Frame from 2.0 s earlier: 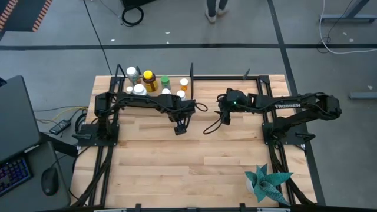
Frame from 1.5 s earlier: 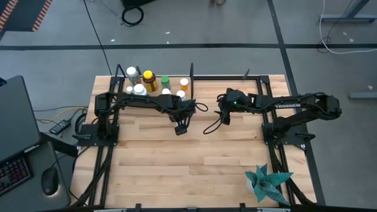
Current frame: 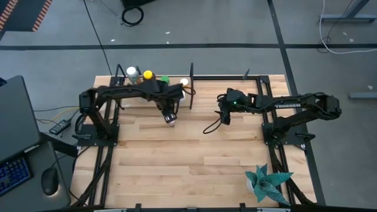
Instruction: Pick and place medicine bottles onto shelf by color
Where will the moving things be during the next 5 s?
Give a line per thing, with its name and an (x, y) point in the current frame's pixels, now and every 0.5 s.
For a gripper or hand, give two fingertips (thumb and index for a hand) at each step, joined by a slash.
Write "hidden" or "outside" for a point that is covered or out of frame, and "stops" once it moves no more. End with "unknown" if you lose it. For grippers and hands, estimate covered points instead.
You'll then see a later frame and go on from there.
robot's left gripper: (168, 109)/(169, 112) (171, 114)/(174, 122) (169, 115)/(174, 126) (170, 119)/(173, 126) (169, 120)/(172, 125) (164, 118)/(166, 123) (159, 110)/(162, 116) (156, 104)/(159, 109) (152, 100)/(155, 105) stops

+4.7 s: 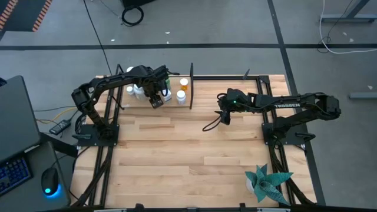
robot's left gripper: (153, 96)/(156, 102) (152, 97)/(155, 103) (153, 94)/(157, 100) (153, 87)/(157, 93) (167, 93)/(170, 99) (162, 109)/(162, 111) (151, 117)/(151, 117) (146, 123)/(146, 123) (148, 124)/(148, 124) stops
robot's right gripper: (215, 112)/(217, 102) (215, 112)/(217, 102) (215, 112)/(218, 103) (215, 112)/(218, 103) (215, 109)/(218, 100) (222, 105)/(225, 100) (225, 111)/(225, 111) (227, 113)/(227, 112) (227, 115)/(227, 114) (226, 119)/(226, 119) (232, 116)/(232, 116)

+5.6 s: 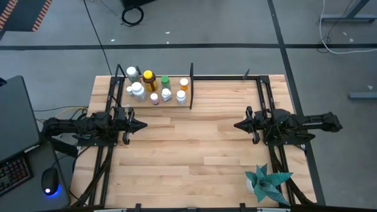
human hand: outside outside outside outside outside outside (26, 208)/(31, 201) (32, 195)/(38, 179) (36, 189)/(40, 176) stops

